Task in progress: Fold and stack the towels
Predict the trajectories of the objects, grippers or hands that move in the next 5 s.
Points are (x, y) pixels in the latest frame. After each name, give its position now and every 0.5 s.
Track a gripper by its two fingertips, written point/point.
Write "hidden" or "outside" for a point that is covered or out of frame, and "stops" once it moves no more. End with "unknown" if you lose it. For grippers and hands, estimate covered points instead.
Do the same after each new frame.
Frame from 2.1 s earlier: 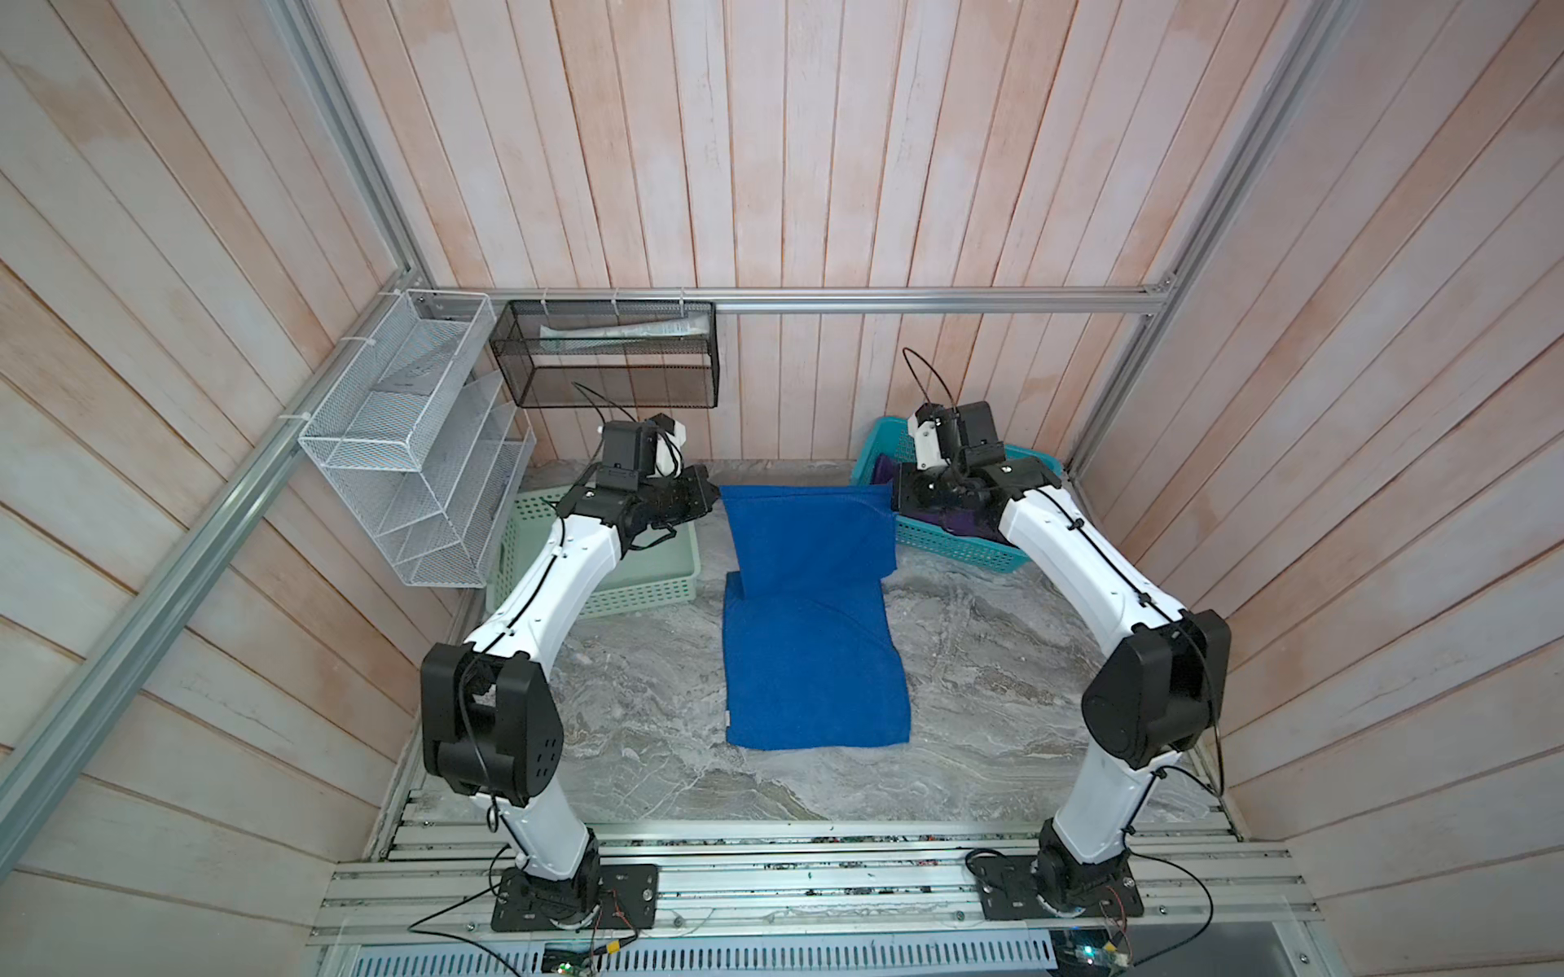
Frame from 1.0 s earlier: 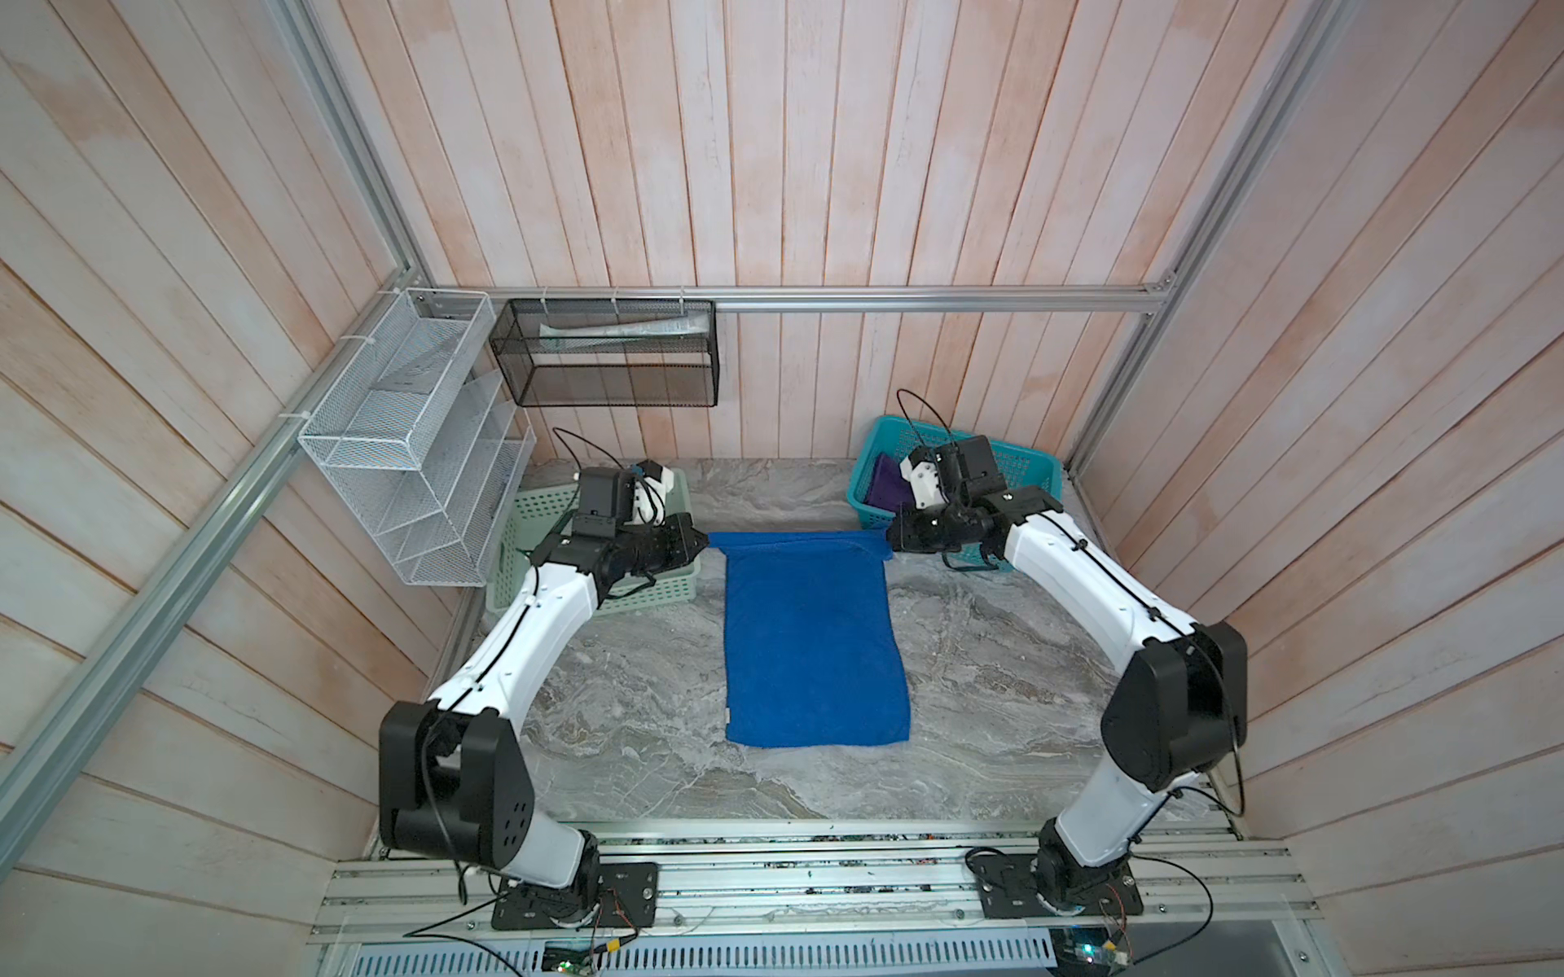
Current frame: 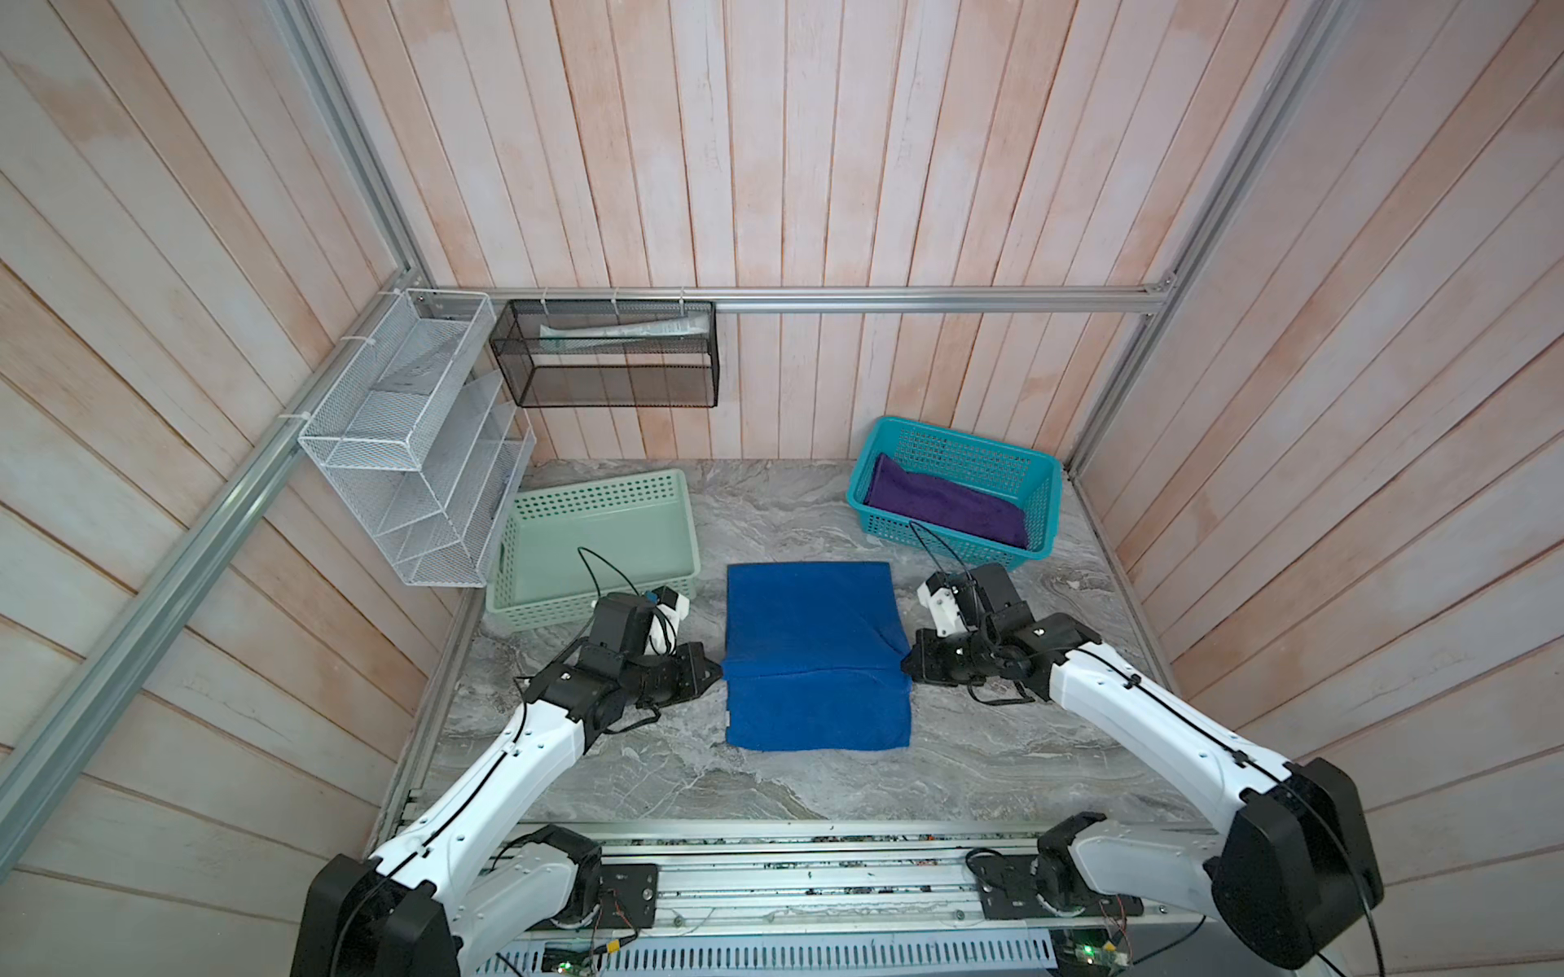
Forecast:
blue towel: (814, 657) (815, 665) (818, 669) (817, 620) (816, 643) (816, 658) (816, 663) stops
left gripper: (723, 674)/(723, 669) (722, 711)/(722, 706) (726, 687)/(726, 682) (720, 500)/(720, 495) (716, 545)/(716, 540) (718, 605)/(718, 600) (717, 670)/(717, 665) (718, 716)/(718, 711) (709, 729)/(720, 711) (714, 729)/(731, 710) (721, 728)/(733, 714)
right gripper: (902, 667)/(902, 662) (902, 700)/(902, 696) (903, 673)/(903, 668) (900, 495)/(900, 490) (897, 535)/(897, 530) (897, 591)/(897, 586) (902, 657)/(902, 652) (901, 700)/(901, 695) (899, 695)/(892, 680) (886, 721)/(877, 707) (881, 731)/(874, 720)

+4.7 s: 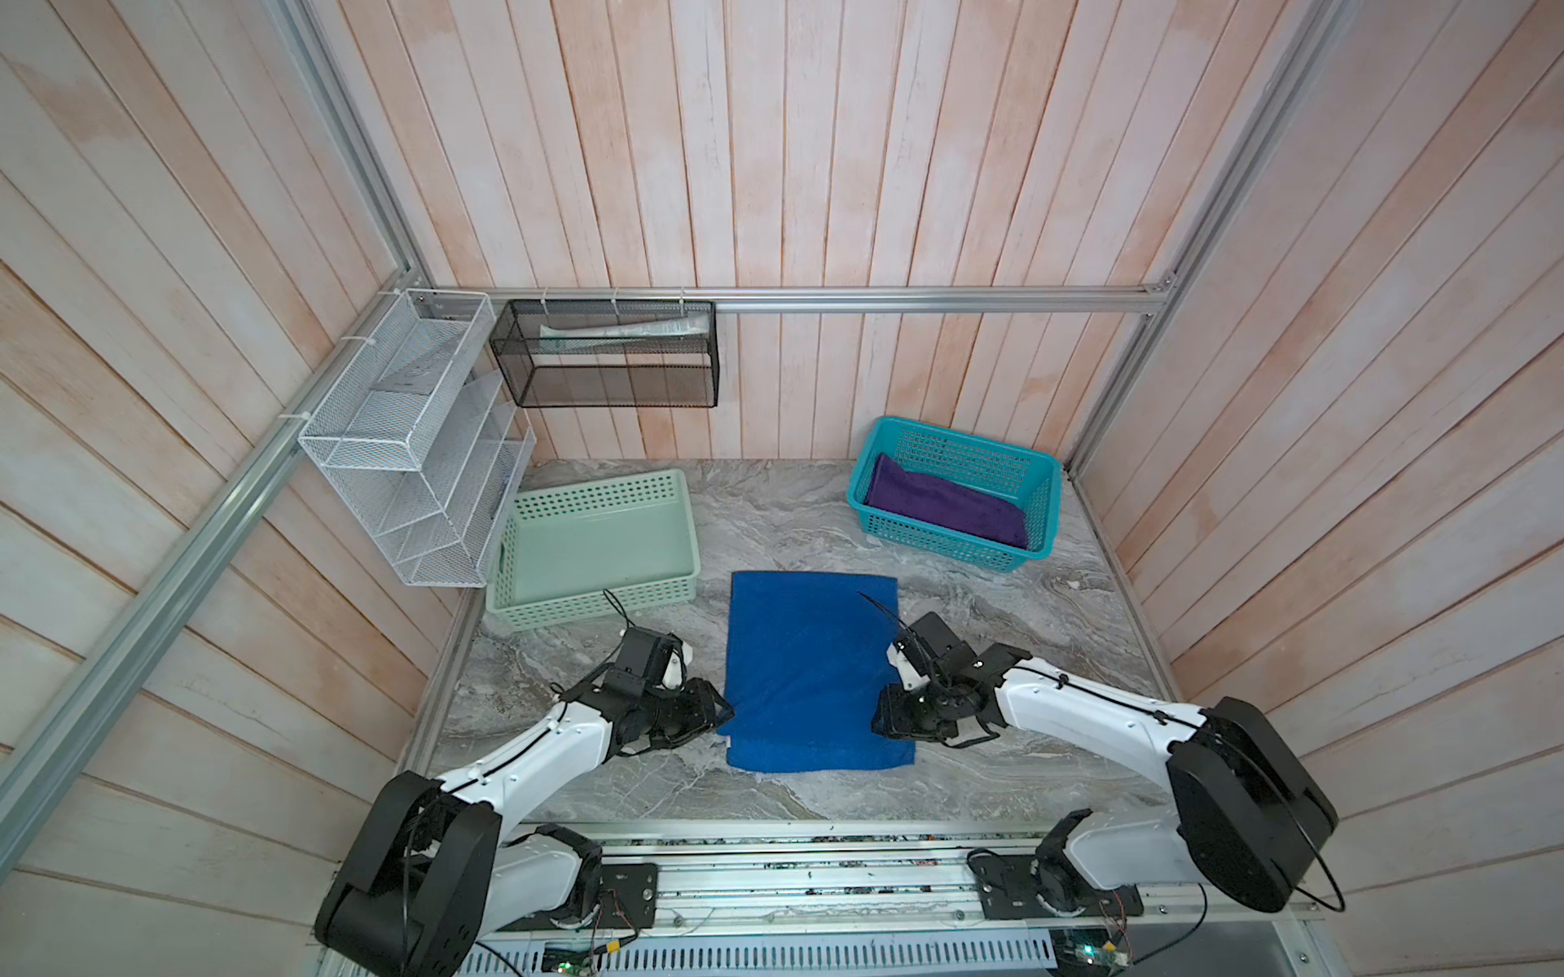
blue towel: (816, 672) (816, 672) (816, 672) (814, 686) (819, 689) (816, 694) (816, 694) (816, 694) (814, 672) (810, 637) (809, 612)
left gripper: (719, 728)/(736, 711) (723, 728)/(731, 716) (731, 725)/(743, 711) (733, 760)/(733, 752) (740, 755)/(740, 747) (736, 752)/(750, 735) (755, 625)/(770, 611) (742, 616)/(753, 607) (740, 594)/(745, 586) (738, 557)/(739, 550) (733, 537)/(733, 530)
right gripper: (880, 735)/(870, 723) (882, 728)/(877, 718) (892, 718)/(885, 706) (902, 757)/(899, 750) (921, 728)/(921, 721) (911, 696)/(902, 684) (887, 628)/(877, 613) (873, 612)/(867, 601) (870, 585)/(867, 576) (874, 549)/(874, 542) (879, 525)/(879, 518)

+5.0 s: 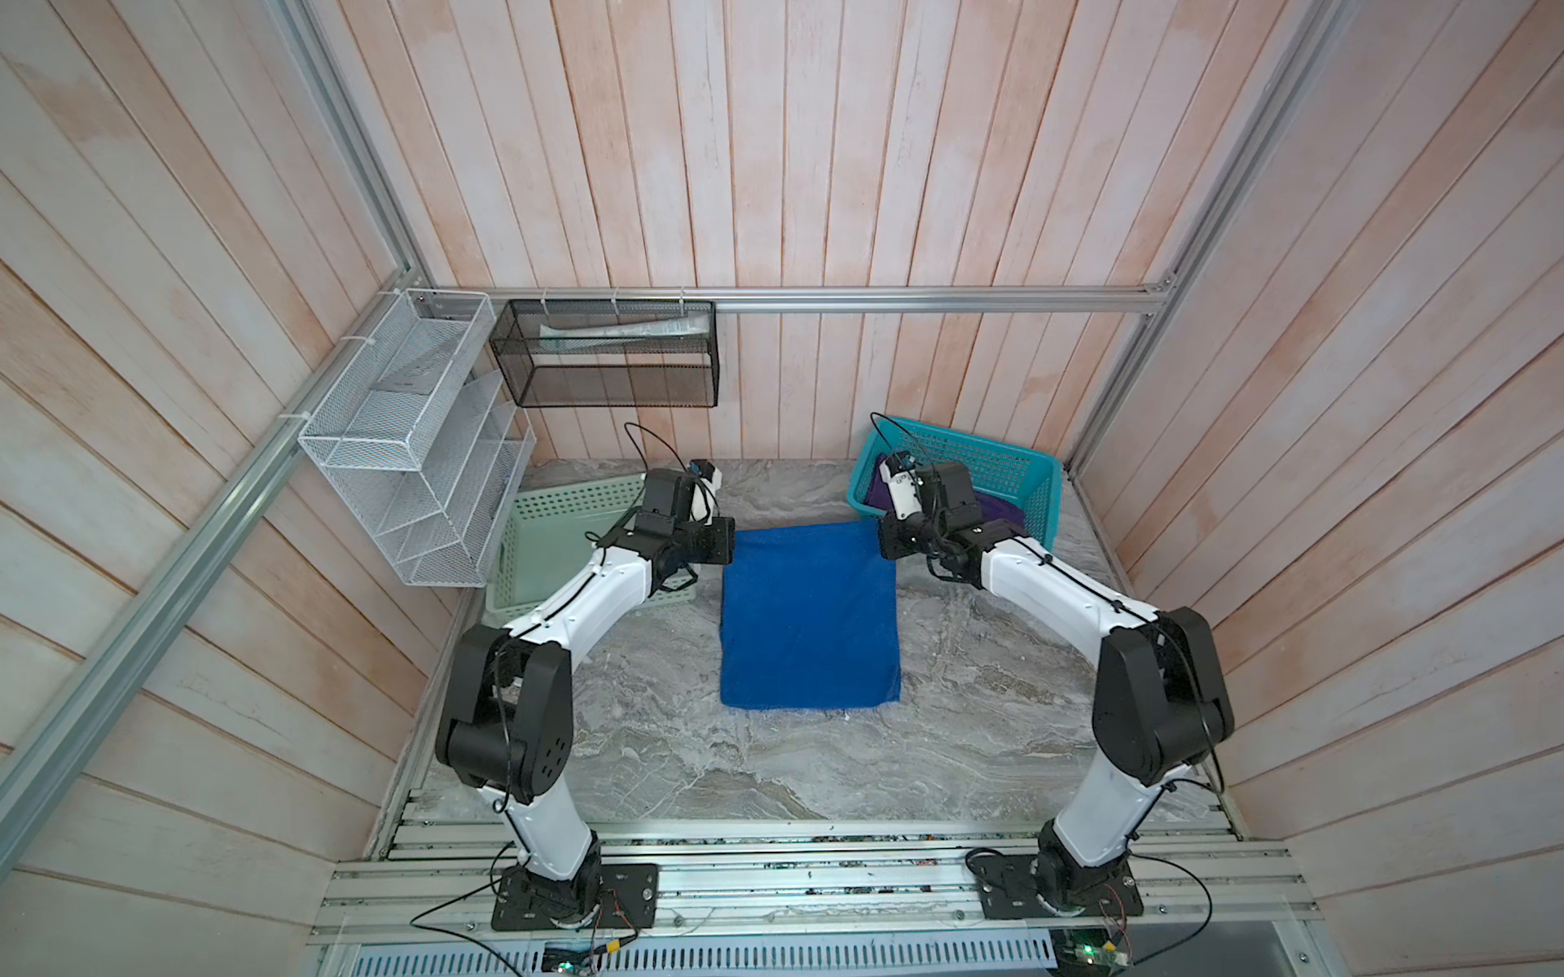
blue towel: (809, 616) (813, 589) (821, 616) (821, 635) (811, 646) (809, 670) stops
left gripper: (733, 540)/(733, 532) (726, 516)/(726, 508) (724, 534)/(724, 527) (727, 550)/(727, 542) (733, 591)/(733, 584) (722, 672)/(727, 659) (712, 694)/(728, 665) (720, 708)/(736, 690) (726, 717)/(735, 706) (723, 711)/(728, 701) (744, 698)/(757, 682)
right gripper: (877, 528)/(877, 520) (902, 508)/(902, 501) (919, 527)/(919, 520) (917, 545)/(917, 537) (891, 589)/(891, 583) (900, 669)/(894, 655) (909, 692)/(890, 663) (900, 700)/(885, 681) (899, 705)/(890, 693) (914, 700)/(907, 689) (912, 688)/(900, 674)

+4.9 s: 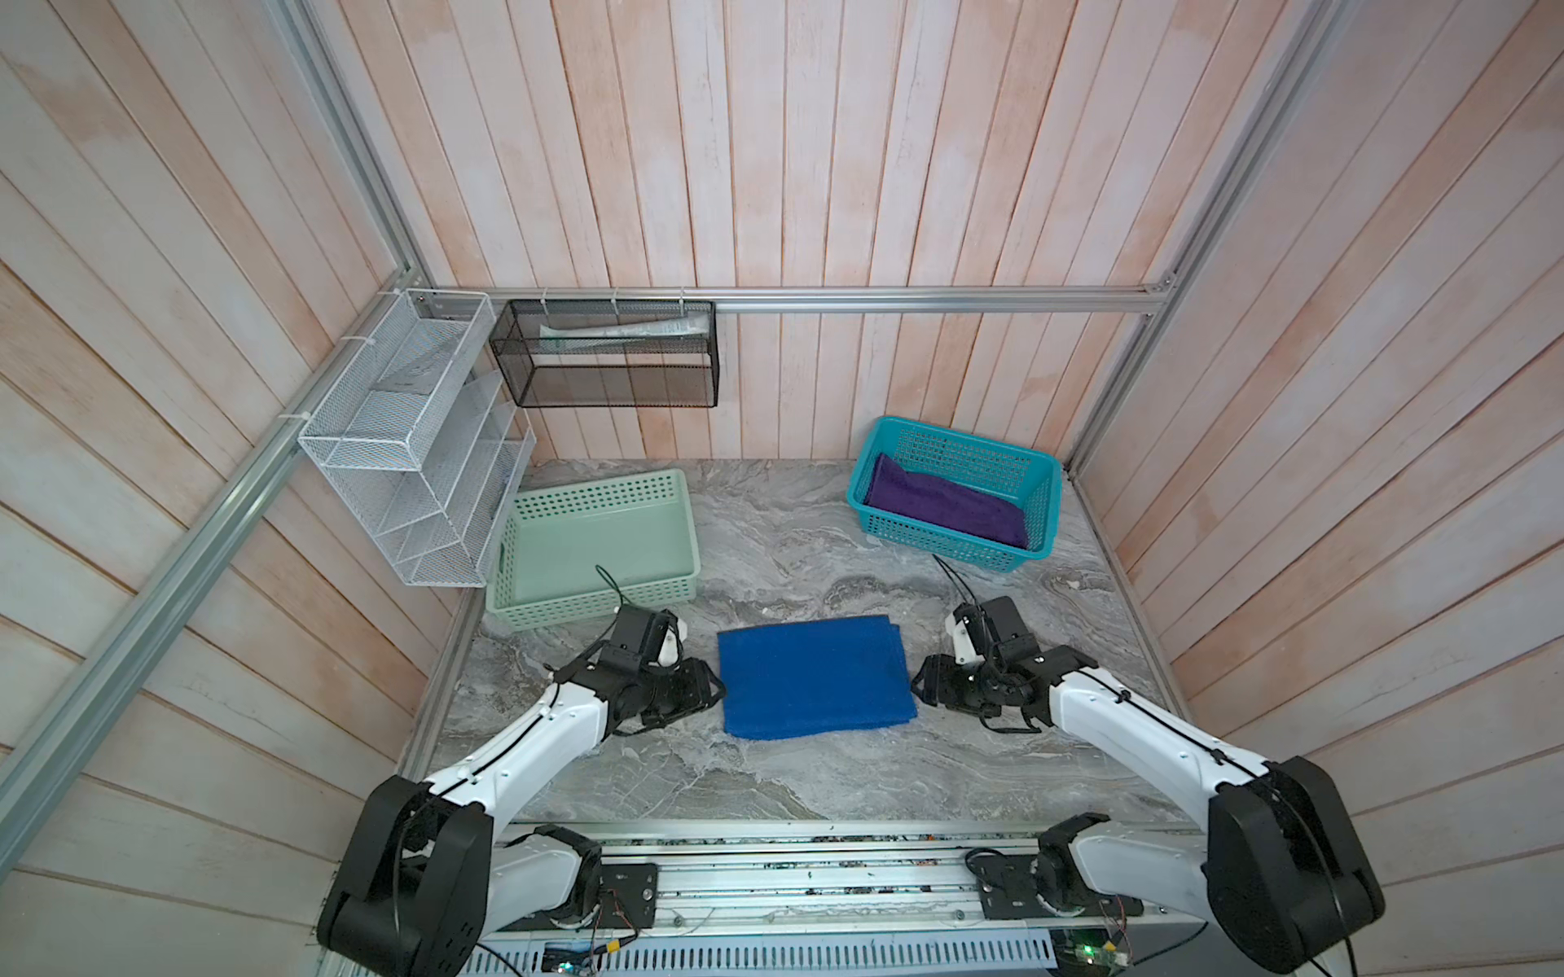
blue towel: (816, 677) (816, 677) (814, 673) (820, 588) (845, 547) (867, 556) (882, 564) (911, 557) stops
teal basket: (955, 491) (955, 491) (955, 491) (955, 492) (947, 506) (938, 531) (934, 552) stops
purple towel: (946, 503) (946, 503) (946, 503) (945, 504) (941, 521) (936, 549) (936, 572) stops
left gripper: (713, 703)/(726, 686) (830, 684)/(844, 669) (836, 679)/(846, 669) (804, 647)/(814, 635) (804, 642)/(814, 630) (802, 639)/(813, 625) (796, 640)/(809, 625) (792, 640)/(804, 625) (789, 638)/(801, 622) (730, 612)/(735, 580) (650, 620)/(643, 573)
right gripper: (921, 699)/(909, 684) (887, 658)/(875, 645) (852, 650)/(847, 640) (836, 549)/(831, 542) (874, 540)/(871, 532) (902, 550)/(900, 542) (919, 514)/(916, 506) (953, 523)/(951, 515) (972, 532)/(967, 509) (987, 556)/(991, 521) (984, 649)/(993, 605)

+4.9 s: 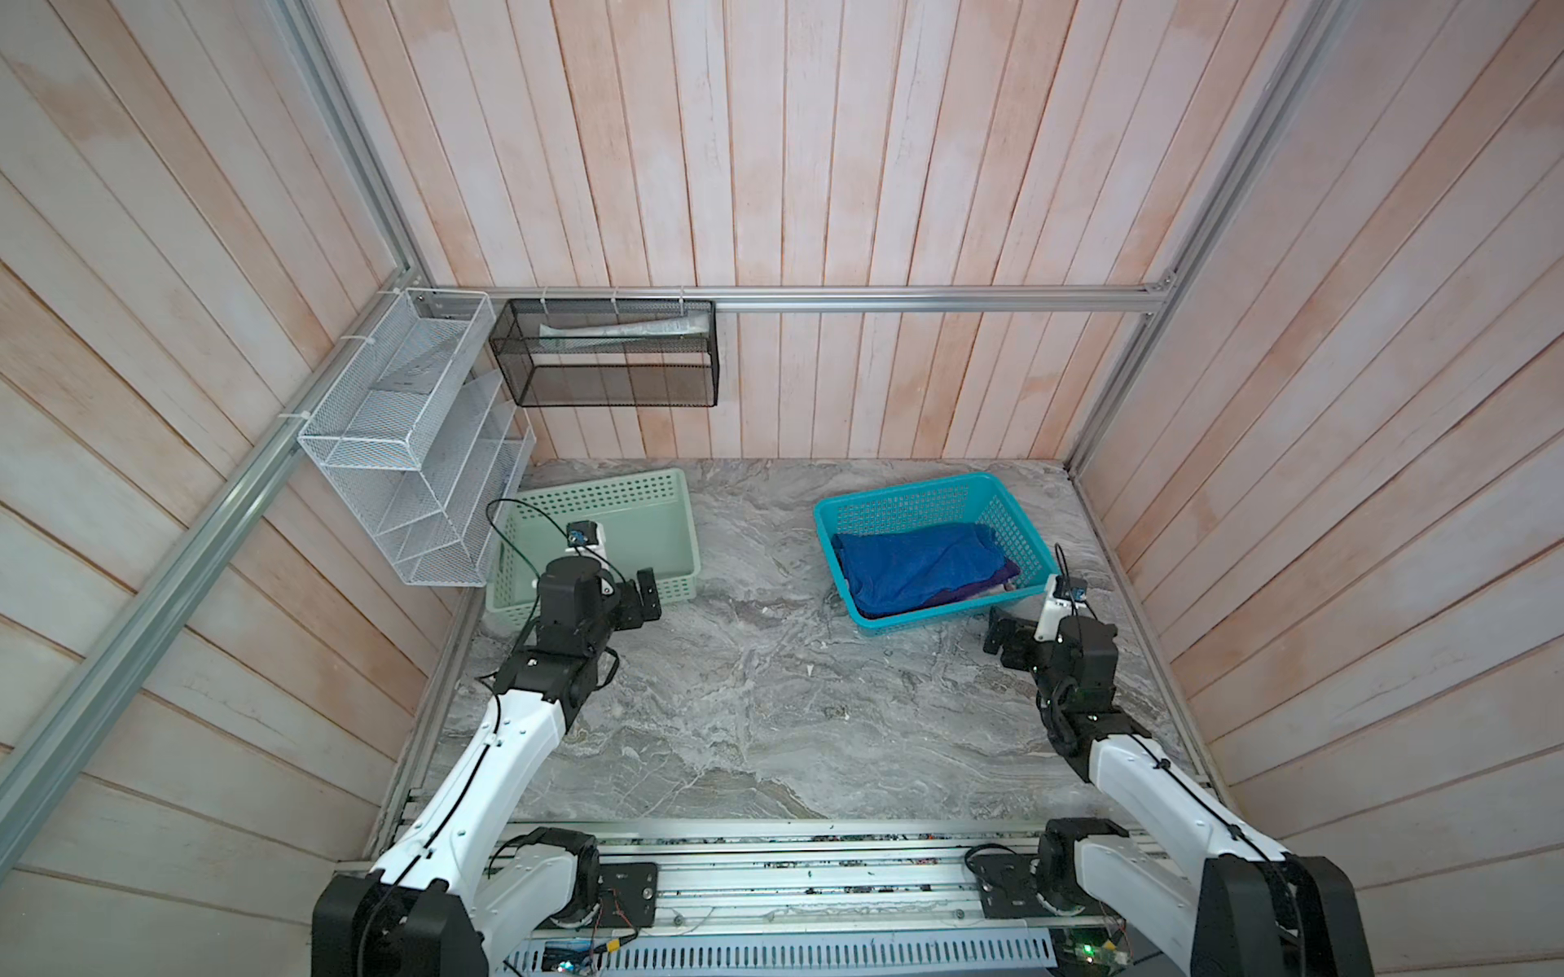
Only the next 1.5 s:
left gripper: (655, 616)/(648, 569) (637, 633)/(630, 584) (630, 642)/(626, 591) (643, 637)/(638, 586)

